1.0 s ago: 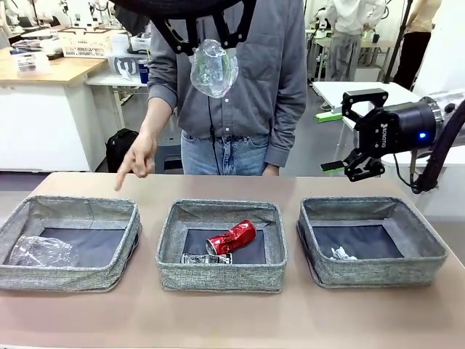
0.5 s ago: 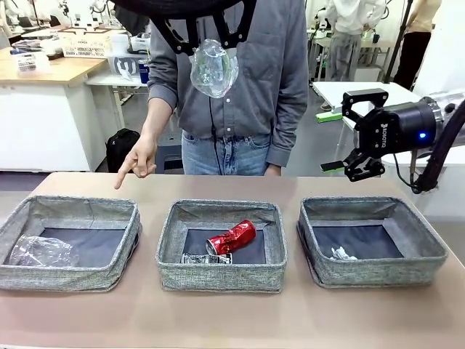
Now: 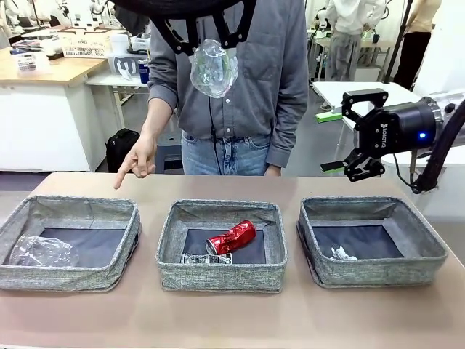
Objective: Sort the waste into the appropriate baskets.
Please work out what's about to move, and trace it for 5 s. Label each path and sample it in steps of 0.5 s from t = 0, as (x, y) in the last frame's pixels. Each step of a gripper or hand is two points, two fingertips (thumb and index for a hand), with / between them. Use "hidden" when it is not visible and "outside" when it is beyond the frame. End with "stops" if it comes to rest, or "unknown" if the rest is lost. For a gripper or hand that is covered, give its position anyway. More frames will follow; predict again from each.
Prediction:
clear plastic bottle with blue cap: (214, 68) (134, 127) (71, 185) (49, 221) (54, 215) (62, 209) (95, 245) stops
hand on the left: (149, 172)/(116, 188) (148, 173)/(116, 190) (148, 174)/(116, 191) (149, 175)/(116, 192) (149, 175)/(117, 192) (147, 176)/(116, 193) (146, 177)/(114, 194) (147, 175)/(118, 192) (158, 178)/(139, 192) (168, 182)/(161, 191) (165, 181)/(158, 191)
hand on the right: (265, 186)/(271, 198) (266, 187)/(271, 199) (266, 187)/(271, 199) (265, 187)/(271, 199) (265, 187)/(271, 200) (264, 188)/(270, 200) (262, 188)/(268, 200) (261, 188)/(267, 201) (252, 186)/(258, 198) (243, 183)/(249, 196) (245, 183)/(251, 196)
robot's left gripper: (226, 78)/(210, 81) (182, 115)/(168, 116) (67, 200)/(53, 201) (57, 227)/(44, 230) (61, 223)/(49, 226) (81, 200)/(38, 213) (80, 202)/(41, 213) (103, 196)/(59, 213) (133, 110)/(118, 155) (112, 100)/(120, 149) (114, 93)/(119, 142)

